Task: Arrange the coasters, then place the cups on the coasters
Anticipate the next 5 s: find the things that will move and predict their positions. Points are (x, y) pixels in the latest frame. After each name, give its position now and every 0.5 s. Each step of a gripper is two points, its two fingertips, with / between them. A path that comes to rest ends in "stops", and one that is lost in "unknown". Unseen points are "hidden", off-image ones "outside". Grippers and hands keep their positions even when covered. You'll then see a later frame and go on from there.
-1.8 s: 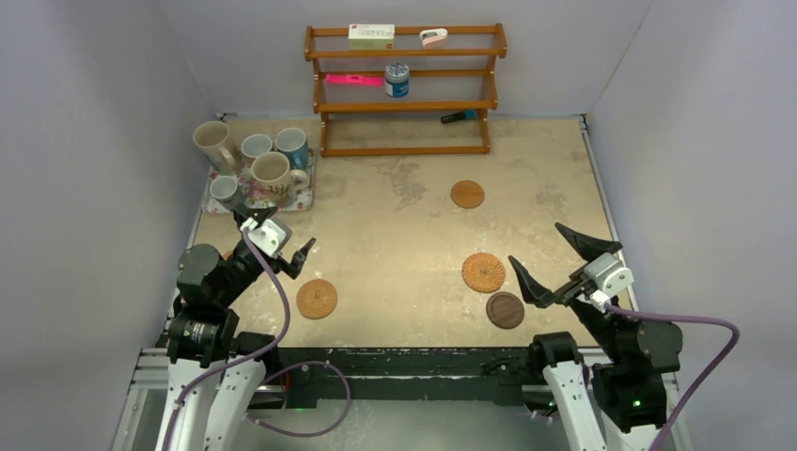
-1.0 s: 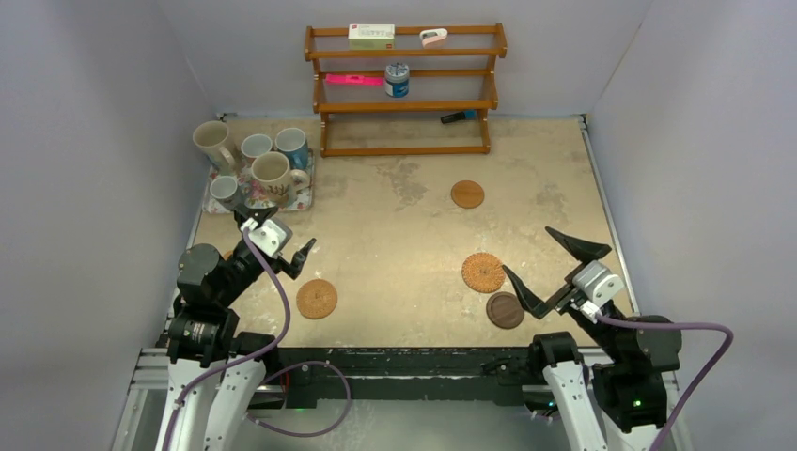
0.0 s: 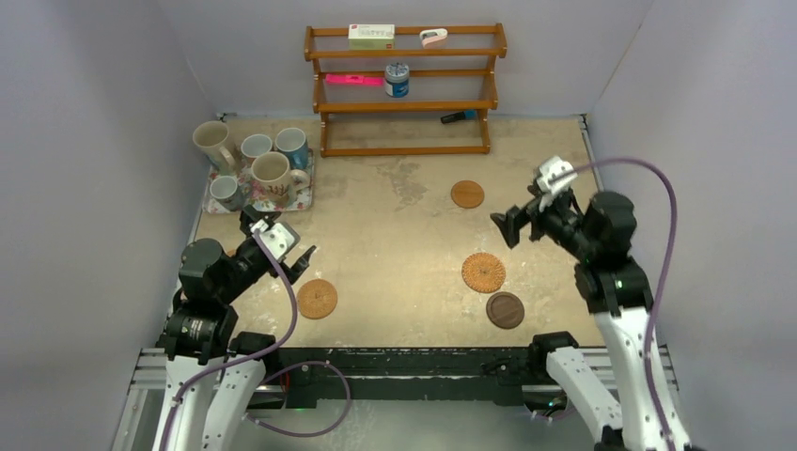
robot's left gripper: (283, 211)/(315, 245) (283, 217)/(315, 249) (281, 217)/(314, 249) (282, 218)/(314, 250) (282, 218)/(314, 250) (277, 213)/(310, 243) (253, 217)/(288, 236) (222, 236)/(258, 242) (218, 250)/(251, 252) (227, 256)/(258, 266) (253, 263)/(277, 281)
robot's right gripper: (492, 213)/(526, 187) (479, 230)/(510, 207) (481, 244)/(511, 220) (487, 240)/(520, 216) (480, 244)/(510, 221) (477, 237)/(508, 213) stops

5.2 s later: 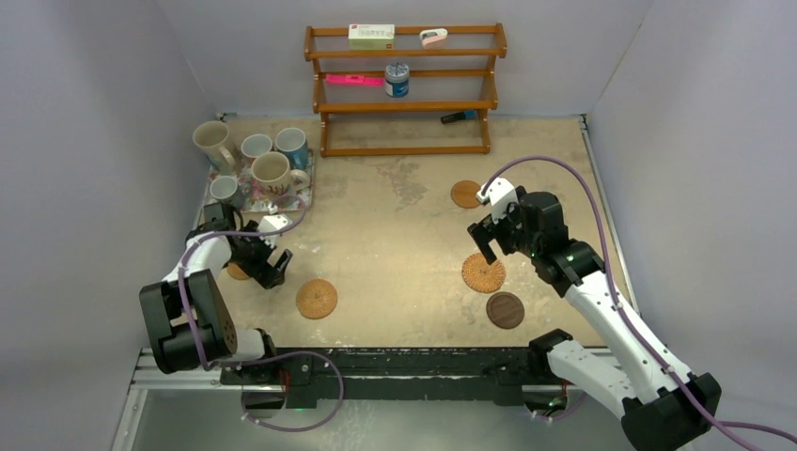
smooth orange wooden coaster: (244, 264) (277, 255) (309, 248) (325, 247) stops
woven rattan coaster: (483, 272) (483, 272) (483, 272) (483, 272) (483, 272) (483, 272) (483, 272) (487, 267) (497, 254) (518, 255) hidden
robot's left gripper: (262, 260)/(285, 281) (295, 252)/(312, 277) (329, 245)/(342, 273) (368, 251)/(375, 282) (376, 221)/(386, 257) (298, 215)/(324, 243) (297, 219)/(325, 247) stops
robot's right gripper: (478, 240)/(508, 215) (478, 241)/(508, 215) (479, 242)/(509, 216) (479, 241)/(509, 216) (480, 242)/(510, 216) (491, 267)/(512, 236) (486, 266)/(505, 236) (484, 261)/(503, 232) (500, 244)/(524, 219) (516, 242)/(542, 214) (507, 293)/(519, 259)

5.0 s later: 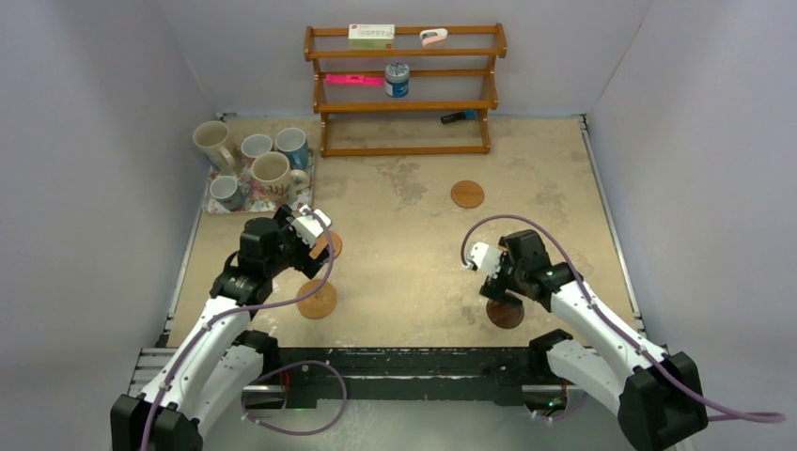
smooth orange wooden coaster: (325, 247) (325, 247) (325, 247) (325, 247) (325, 247) (325, 247) (325, 247) (325, 247) (327, 243) (334, 226) (343, 212)
dark brown wooden coaster: (504, 310) (503, 310) (483, 300) (443, 276) (416, 256) (413, 248) stops
robot's left gripper: (298, 225)/(326, 252) (298, 225)/(326, 252) (298, 225)/(326, 252) (298, 225)/(326, 252) (298, 226)/(326, 253) (298, 226)/(326, 253) (296, 222)/(324, 249) (297, 207)/(323, 233) (308, 208)/(331, 235) (318, 192)/(340, 218) (333, 177)/(355, 203)
robot's right gripper: (507, 292)/(520, 258) (498, 299)/(507, 264) (472, 288)/(476, 253) (433, 265)/(436, 230) (406, 240)/(414, 207) (410, 231)/(420, 199) (413, 221)/(425, 188) (413, 206)/(433, 170) (416, 200)/(440, 166) (419, 193)/(446, 160) (424, 188)/(452, 157)

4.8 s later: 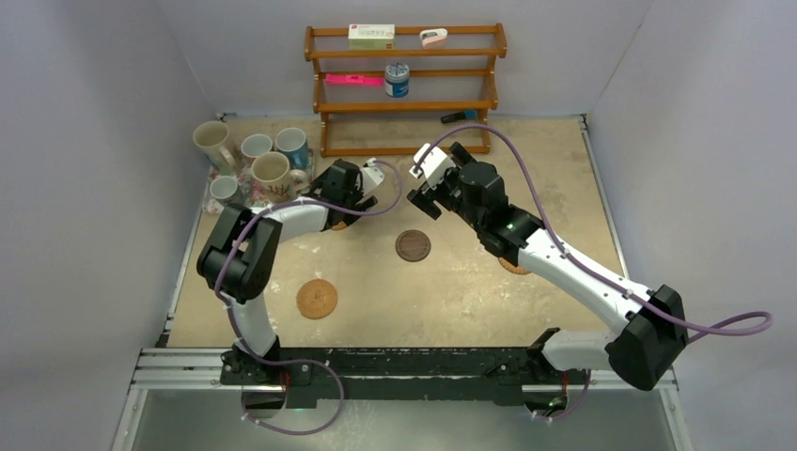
smooth orange wooden coaster: (339, 216) (348, 208) stops
woven rattan coaster: (316, 298) (316, 298) (316, 298) (316, 298) (316, 298) (323, 295) (336, 289) (346, 284) stops
robot's left gripper: (328, 183)/(350, 209) (338, 170)/(361, 194) (325, 154)/(352, 176) (309, 195)/(330, 228) (312, 248)/(321, 284) (322, 249)/(329, 285) (343, 241)/(349, 277) (348, 239)/(354, 275) (338, 213)/(353, 250) (331, 236)/(341, 272) (335, 239)/(344, 275)

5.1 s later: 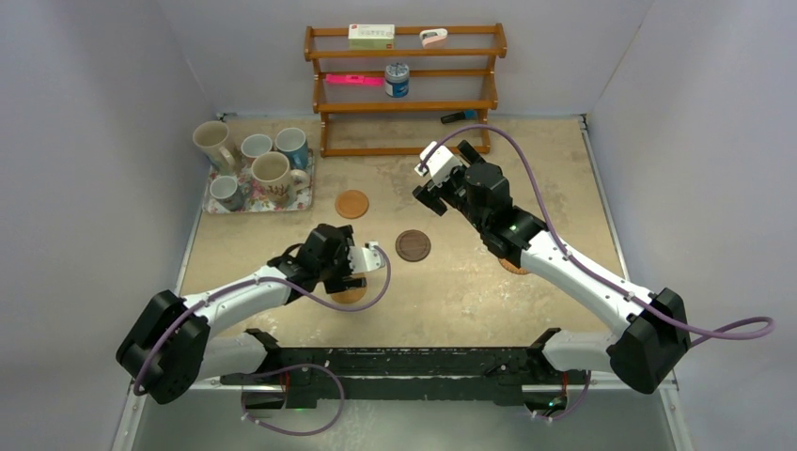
robot's left gripper: (336, 239)/(345, 274) (337, 237)/(347, 272) (310, 206)/(334, 238) (289, 222)/(319, 248) stops
robot's right gripper: (430, 184)/(459, 154) (431, 184)/(459, 154) (461, 180)/(489, 154) (471, 191)/(497, 168) (469, 195)/(495, 175) (469, 196)/(495, 176) (468, 196)/(494, 176) (469, 200)/(495, 179) (469, 200)/(495, 179) (469, 201)/(495, 180) (469, 193)/(497, 174)

